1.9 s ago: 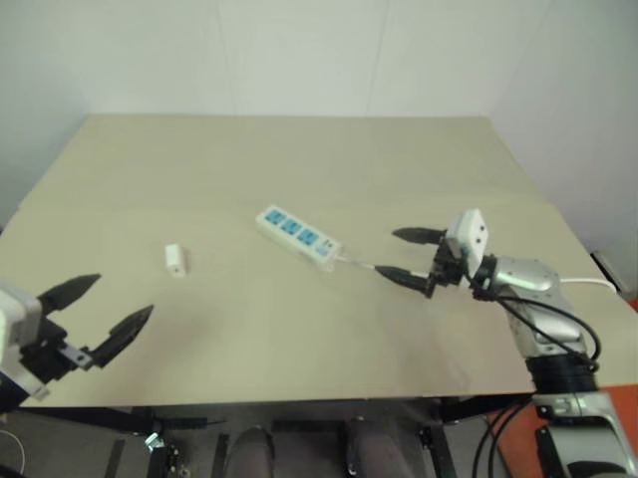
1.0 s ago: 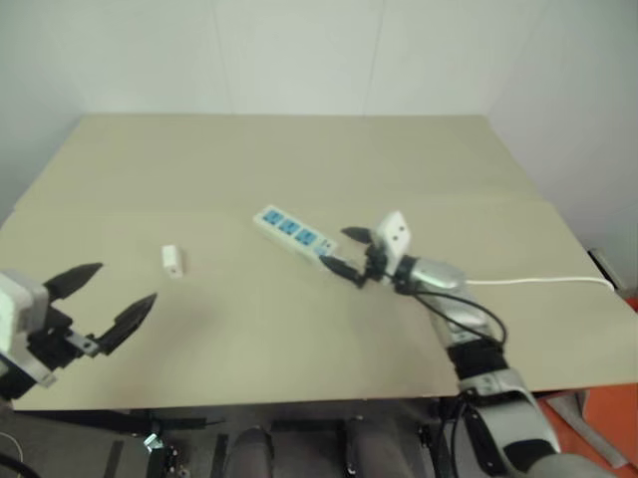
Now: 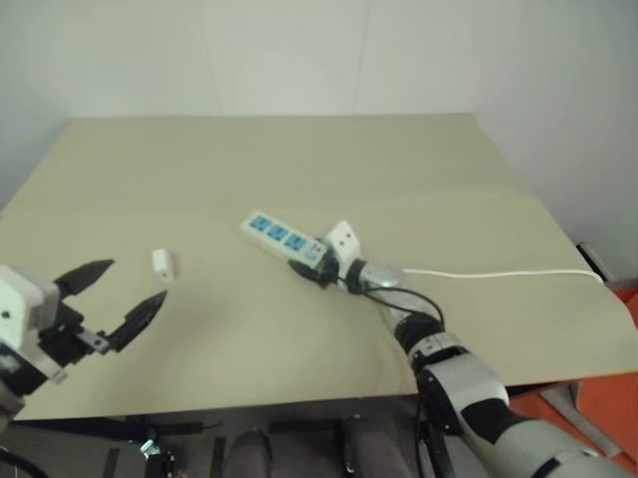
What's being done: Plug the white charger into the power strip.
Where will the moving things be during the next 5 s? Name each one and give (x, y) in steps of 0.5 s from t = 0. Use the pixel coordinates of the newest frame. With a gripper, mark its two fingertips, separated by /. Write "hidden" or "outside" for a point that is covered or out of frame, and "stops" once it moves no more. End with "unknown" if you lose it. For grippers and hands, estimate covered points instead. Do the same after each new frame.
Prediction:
white charger: (162, 265) (164, 264) (159, 266) (157, 268) (158, 267) (161, 267) hidden hidden (199, 188) (204, 155) (210, 194)
white power strip with blue sockets: (284, 240) (285, 280) (276, 306) (272, 309) (270, 303) (271, 300) (275, 298) (277, 295) stops
left gripper: (115, 260)/(167, 290) (124, 245)/(172, 281) (151, 214)/(178, 262) (175, 188)/(164, 239) (165, 220)/(143, 258) (173, 249)/(146, 274) (177, 256)/(155, 269) (181, 256)/(163, 264) (200, 193)/(195, 210) (200, 144)/(217, 160) (204, 176)/(224, 189)
right gripper: (307, 239)/(288, 262) (315, 265)/(303, 301) (305, 286)/(297, 324) (298, 287)/(294, 327) (297, 282)/(290, 321) (299, 281)/(292, 319) (302, 280)/(295, 317) stops

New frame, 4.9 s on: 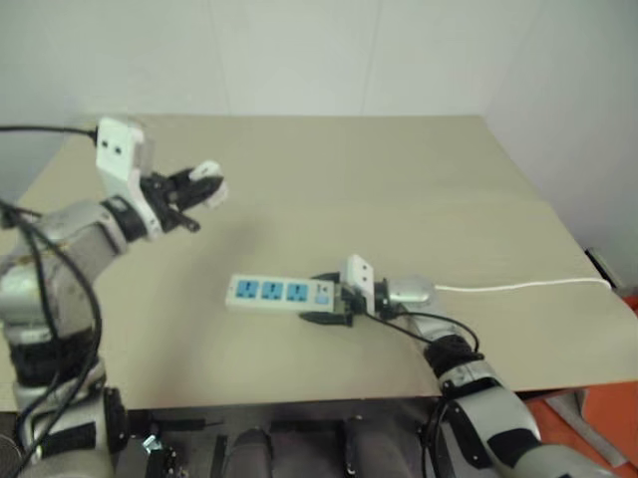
white charger: (209, 184) (213, 231) (245, 252) (276, 273) (288, 286) (291, 297) (290, 294) (289, 298) stops
white power strip with blue sockets: (280, 294) (281, 295) (279, 300) (277, 305) (276, 307) (275, 307) (275, 307) (273, 308) stops
left gripper: (203, 167)/(223, 179) (204, 211)/(226, 229) (241, 233)/(256, 253) (277, 255)/(286, 276) (293, 269)/(298, 290) (296, 281)/(302, 301) (295, 278)/(300, 298) (294, 282)/(299, 302) (293, 287)/(298, 307) (285, 239)/(284, 282) (241, 226)/(240, 284)
right gripper: (307, 279)/(299, 316) (308, 280)/(300, 317) (306, 283)/(298, 320) (305, 286)/(297, 323) (304, 287)/(296, 325) (303, 287)/(295, 325) (303, 287)/(295, 325) (302, 288)/(294, 326) stops

